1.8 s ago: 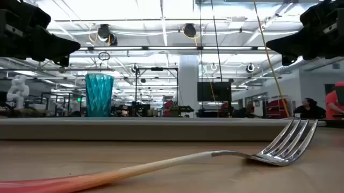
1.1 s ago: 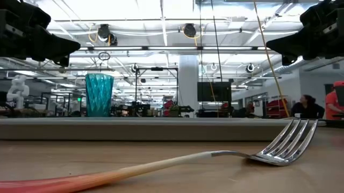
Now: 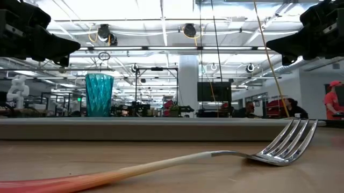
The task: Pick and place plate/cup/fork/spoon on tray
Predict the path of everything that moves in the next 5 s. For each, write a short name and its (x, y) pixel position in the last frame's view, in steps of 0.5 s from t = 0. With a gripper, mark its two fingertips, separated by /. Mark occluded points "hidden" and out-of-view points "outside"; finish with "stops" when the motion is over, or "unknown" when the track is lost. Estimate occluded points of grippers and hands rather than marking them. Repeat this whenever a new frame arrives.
robot's left gripper: (79, 45)/(78, 44) (79, 45)/(78, 44) (79, 45)/(78, 44) (79, 45)/(78, 44) (79, 45)/(78, 44) (79, 45)/(78, 44) (79, 45)/(78, 44) (80, 44)/(79, 43) (78, 8)/(77, 7) outside outside
robot's right gripper: (270, 45)/(270, 45) (270, 45)/(270, 45) (270, 45)/(270, 45) (270, 45)/(270, 45) (270, 45)/(270, 45) (270, 45)/(270, 45) (270, 45)/(270, 45) (270, 45)/(270, 45) (269, 37)/(269, 37) (267, 28)/(267, 28) (266, 38)/(266, 38)

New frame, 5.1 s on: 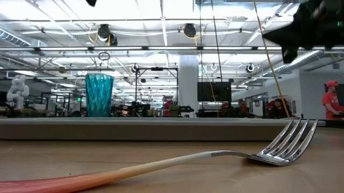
teal faceted cup: (99, 99) (99, 99) (99, 99) (99, 99) (99, 99) (99, 99) (99, 99) (99, 99) (98, 91) (101, 70) (106, 43)
robot's left gripper: outside (118, 11)/(118, 11) (112, 24)/(111, 23) (102, 60)/(101, 61) (101, 64)/(100, 66) (101, 76)/(100, 78) (100, 81)/(99, 82) (100, 82)/(100, 82) (100, 80)/(99, 80) (100, 50)/(100, 50) (97, 18)/(97, 18)
robot's right gripper: (265, 27)/(265, 27) (247, 26)/(247, 26) (233, 29)/(233, 29) (233, 30)/(233, 30) (237, 39)/(237, 39) (239, 43)/(239, 43) (240, 44)/(240, 44) stops

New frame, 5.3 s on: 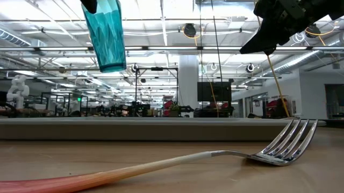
teal faceted cup: (107, 33) (107, 52) (100, 87) (101, 91) (102, 94) stops
robot's left gripper: (92, 12)/(92, 11) (96, 34)/(95, 34) (92, 69)/(92, 69) (100, 75)/(98, 75) (100, 75)/(96, 75) (105, 59)/(100, 60) (112, 28)/(108, 25) outside outside outside outside
robot's right gripper: (241, 46)/(241, 46) (241, 45)/(241, 45) (241, 45)/(241, 45) (241, 45)/(241, 45) (241, 46)/(241, 46) (241, 45)/(241, 45) (244, 36)/(244, 36) outside outside outside outside

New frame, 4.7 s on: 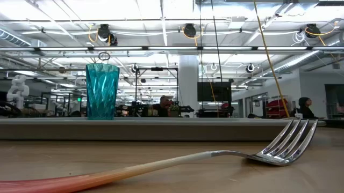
dark blue plate: hidden hidden hidden (338, 124) (336, 100) (334, 71) (303, 55) (232, 59) (160, 62) (150, 96) (147, 105)
robot's left gripper: outside outside outside outside outside outside outside outside (130, 3)/(129, 1) (134, 11)/(134, 10) (134, 11)/(135, 10)
robot's right gripper: outside outside outside outside outside outside outside (275, 0)/(275, 0) (178, 43)/(178, 43) (174, 94)/(174, 94) (172, 103)/(171, 102)

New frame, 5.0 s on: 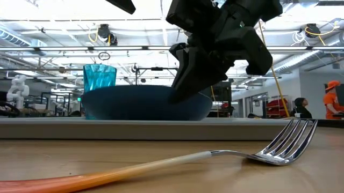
dark blue plate: (147, 105) (145, 116) (145, 116) (145, 116) (138, 116) (132, 116) stops
robot's left gripper: (134, 11)/(135, 10) (134, 12)/(135, 9) outside outside outside outside outside outside outside outside outside
robot's right gripper: (172, 103)/(171, 102) (175, 101)/(173, 100) (212, 76)/(211, 75) (220, 113)/(220, 113) (206, 114)/(206, 114) (218, 88)/(218, 88) (280, 63)/(279, 63) outside outside outside outside

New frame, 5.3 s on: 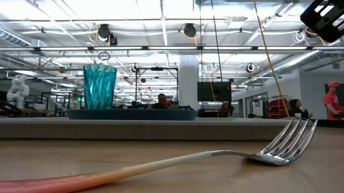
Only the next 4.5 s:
fork with orange gradient handle: (160, 164) (160, 164) (160, 164) (160, 164) (160, 164) (160, 164) (166, 162) (175, 144) (178, 102) (190, 55)
robot's left gripper: outside outside outside (296, 9)/outside (220, 106)/(272, 109) (203, 160)/(231, 179) (234, 180)/(238, 183) (258, 152)/(260, 152) (251, 94)/(253, 94) (240, 56)/(242, 55)
robot's right gripper: outside outside outside outside outside outside outside (323, 9)/(322, 9) (318, 0)/(317, 1) outside

